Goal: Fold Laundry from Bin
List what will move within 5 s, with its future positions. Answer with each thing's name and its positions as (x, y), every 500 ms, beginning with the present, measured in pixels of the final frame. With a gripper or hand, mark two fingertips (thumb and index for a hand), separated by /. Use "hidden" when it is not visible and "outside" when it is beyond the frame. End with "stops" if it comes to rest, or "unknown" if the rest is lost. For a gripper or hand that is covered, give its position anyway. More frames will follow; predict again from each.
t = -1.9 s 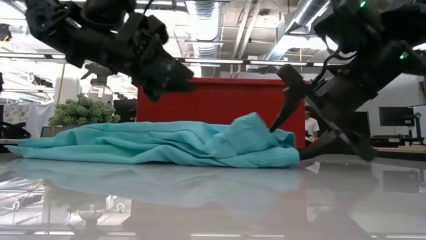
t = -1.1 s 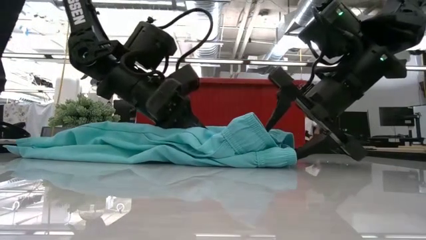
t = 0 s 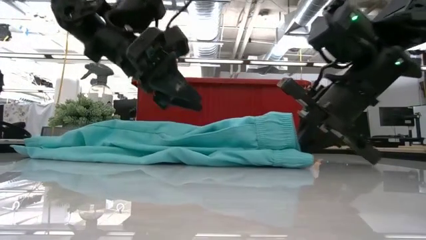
turquoise shorts: (186, 142) (218, 143) (239, 142) (221, 136) (203, 131) (201, 131) (202, 128) (202, 127) (185, 133) (177, 135) (176, 135)
robot's left gripper: (201, 109)/(200, 102) (194, 134)/(194, 134) (205, 167)/(205, 167) (213, 161)/(213, 161) (225, 151)/(225, 151) (171, 126)/(171, 126) (158, 160)/(158, 160) (187, 169)/(187, 169) (182, 162)/(182, 162) (149, 131)/(149, 131) (139, 73)/(139, 73)
robot's right gripper: (291, 169)/(292, 170) (328, 164)/(329, 165) (327, 119)/(328, 120) (263, 70)/(263, 71) (220, 78)/(221, 79) (230, 81)/(231, 82) (236, 82)/(237, 83) (215, 60)/(216, 61) (193, 77)/(194, 78) (182, 71)/(191, 89) (184, 65)/(196, 85)

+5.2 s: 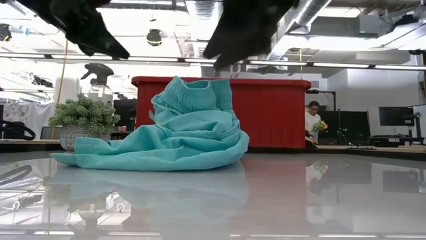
turquoise shorts: (176, 135) (176, 135) (176, 135) (170, 135) (169, 135) (168, 135) (167, 135) (164, 124) (153, 126) stops
robot's left gripper: (130, 56)/(130, 56) (119, 54)/(119, 54) (118, 58)/(118, 58) (118, 58)/(118, 58) (118, 58)/(118, 58) (116, 60)/(116, 60) (116, 60)/(116, 60) (117, 60)/(117, 60) (118, 59)/(118, 59) (132, 73)/(132, 73) (139, 100)/(139, 100)
robot's right gripper: (203, 62)/(214, 72) (220, 82)/(232, 82) (218, 107)/(233, 103) (199, 113)/(218, 109) (182, 104)/(197, 99) (175, 99)/(187, 92) (172, 112)/(182, 105) (160, 73)/(162, 73) (141, 72)/(144, 77) (136, 39)/(149, 50) (145, 87)/(146, 87)

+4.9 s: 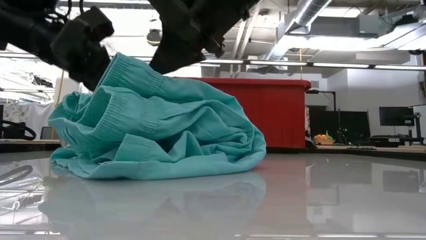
turquoise shorts: (154, 127) (158, 134) (163, 140) (172, 139) (176, 139) (177, 140) (182, 138) (184, 141) (200, 151) (199, 148) (198, 147)
robot's left gripper: (139, 89)/(139, 89) (134, 141)/(134, 141) (139, 122)/(139, 122) (163, 78)/(163, 78) (174, 126)/(174, 126) (174, 135)/(174, 135) (163, 62)/(163, 62) (128, 102)/(128, 102) (122, 158)/(122, 158) (130, 128)/(130, 128) (129, 72)/(129, 72)
robot's right gripper: (146, 80)/(147, 80) (153, 145)/(153, 145) (184, 157)/(185, 155) (231, 82)/(231, 82) (229, 110)/(229, 110) (263, 158)/(263, 157) (228, 75)/(228, 75) (131, 83)/(132, 83) (133, 164)/(133, 164) (149, 132)/(150, 132) (168, 74)/(168, 74)

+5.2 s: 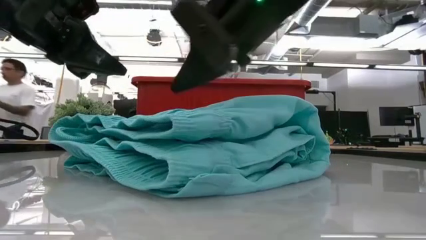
turquoise shorts: (198, 147) (226, 149) (317, 152) (410, 149) (421, 145) (423, 144) stops
robot's left gripper: (127, 70)/(127, 70) (122, 81)/(122, 81) (123, 84)/(123, 84) (136, 102)/(136, 102) (148, 99)/(148, 99) (150, 101)/(150, 101) (150, 101)/(150, 101) (161, 56)/(161, 54) outside outside (168, 32)/(169, 28)
robot's right gripper: (173, 96)/(173, 96) (200, 133)/(200, 133) (324, 174)/(324, 174) outside outside outside outside (395, 7)/(393, 13) (244, 26)/(249, 19) (263, 7)/(270, 10) (239, 44)/(243, 48)

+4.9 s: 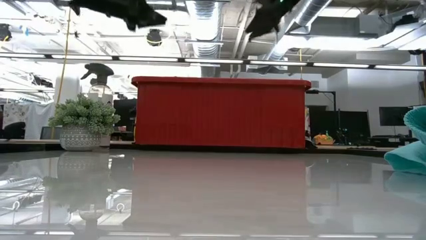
black teleoperation handle: hidden hidden hidden hidden (325, 10) (324, 34) (323, 73) (328, 70) (339, 3) (284, 13) (275, 64)
hand on the right: outside outside outside outside (283, 0)/(290, 7) (283, 28)/(294, 31) (284, 75)/(299, 71) (290, 74)/(305, 68) (303, 0)/(311, 3) (243, 0)/(254, 5) (197, 53)/(246, 64)
robot's left gripper: (166, 23)/(168, 20) (174, 53)/(176, 49) (178, 67)/(180, 63) (176, 68)/(179, 65) (174, 69)/(178, 66) (174, 71)/(177, 68) (174, 72)/(178, 68) (174, 74)/(177, 71) (173, 63)/(177, 62) (165, 68)/(169, 63) (166, 72)/(170, 66)
robot's right gripper: (246, 36)/(250, 41) (223, 78)/(227, 80) (220, 92)/(224, 93) (216, 90)/(220, 90) (220, 74)/(227, 74) (219, 106)/(226, 107) (222, 128)/(230, 128) (221, 123)/(221, 123) (224, 82)/(227, 82) (214, 89)/(223, 93) (198, 121)/(207, 123)

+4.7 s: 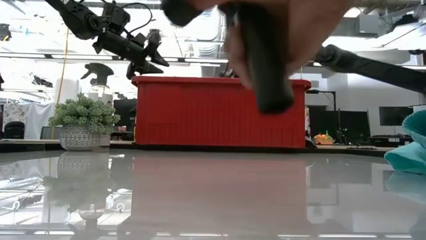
dark navy garment: hidden hidden hidden (225, 50) (220, 57) (214, 64) (214, 58) (214, 59) (213, 63) (194, 58) (192, 37)
white cloth: hidden hidden hidden (252, 32) (245, 44) (238, 59) (243, 53) (246, 54) (249, 57) hidden hidden
black teleoperation handle: (258, 35) (286, 83) (316, 37) hidden hidden hidden hidden hidden hidden hidden hidden
hand on the right: (185, 3)/(230, 20) (205, 87)/(256, 93) (236, 25)/(256, 33) outside outside outside outside outside outside outside outside
robot's left gripper: (164, 71)/(169, 66) (166, 72)/(171, 66) (166, 72)/(171, 66) (165, 73)/(170, 67) (165, 73)/(170, 67) (176, 61)/(180, 56) (198, 57)/(202, 52) (210, 53)/(212, 51) (204, 42)/(204, 42) (194, 22)/(194, 22) outside
robot's right gripper: (204, 100)/(213, 104) (201, 129)/(210, 130) (205, 126)/(205, 126) (216, 26)/(216, 26) (227, 43)/(227, 43) (214, 11)/(215, 12) (215, 9)/(215, 9) (215, 5)/(215, 6) (227, 30)/(228, 32) (239, 42)/(244, 49) (224, 47)/(229, 51)

